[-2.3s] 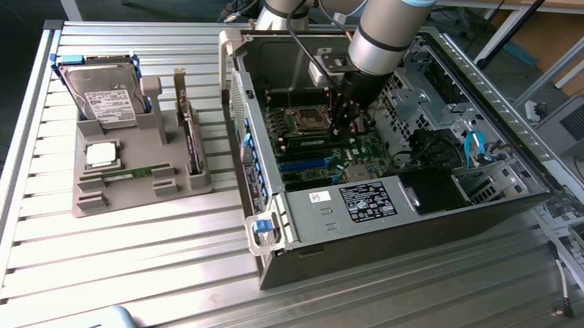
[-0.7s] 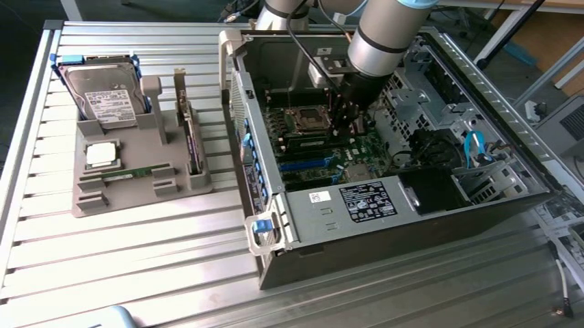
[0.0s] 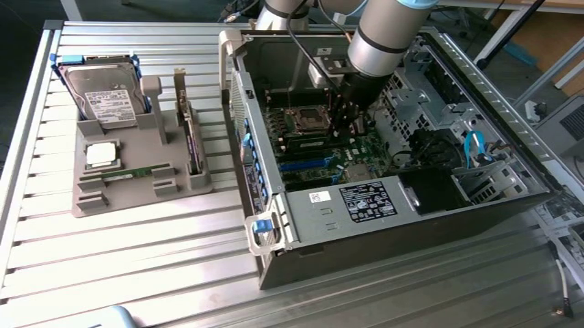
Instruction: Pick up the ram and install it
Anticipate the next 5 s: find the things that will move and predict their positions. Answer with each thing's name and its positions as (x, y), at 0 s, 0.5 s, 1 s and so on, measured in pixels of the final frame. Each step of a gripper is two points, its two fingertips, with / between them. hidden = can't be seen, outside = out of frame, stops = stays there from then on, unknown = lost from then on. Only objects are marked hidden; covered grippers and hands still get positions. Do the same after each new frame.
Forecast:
gripper: (325, 181)/(326, 184) (325, 180)/(326, 184) (326, 176)/(327, 180) (327, 172)/(328, 176) (328, 167)/(329, 171) (329, 163)/(330, 167) (331, 157)/(331, 161) (332, 154)/(332, 157) (333, 149)/(333, 153) stops

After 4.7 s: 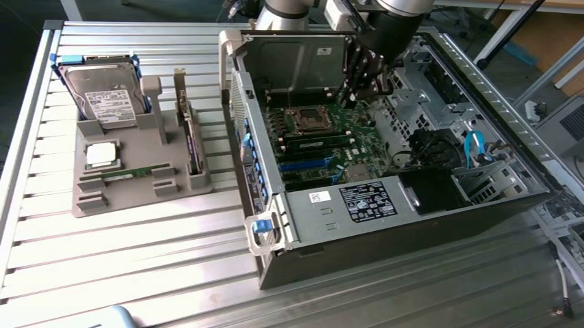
gripper: (334, 144)/(334, 148) (334, 144)/(334, 148) (334, 144)/(334, 148) (334, 146)/(334, 146) (334, 146)/(334, 146) (334, 146)/(334, 146) (334, 146)/(334, 146) (338, 146)/(338, 146) (345, 146)/(345, 147) (349, 147)/(349, 147) (354, 147)/(354, 147)

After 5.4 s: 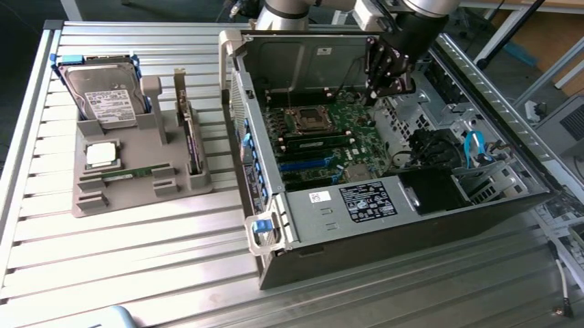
gripper: (358, 147)/(358, 147) (363, 147)/(363, 147) (362, 148)/(362, 148) (362, 150)/(362, 150) (361, 152)/(361, 152) (360, 155)/(360, 155) (360, 157)/(360, 157) (359, 160)/(359, 160) (358, 162)/(358, 162) stops

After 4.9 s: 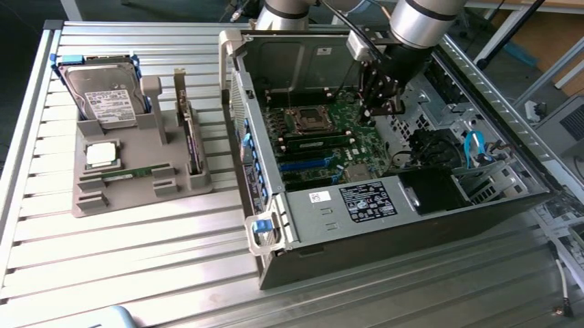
gripper: (357, 166)/(357, 166) (356, 168)/(356, 168) (355, 170)/(355, 170) (354, 173)/(354, 173) (353, 175)/(353, 176) (353, 177)/(353, 177) (352, 177)/(352, 177) stops

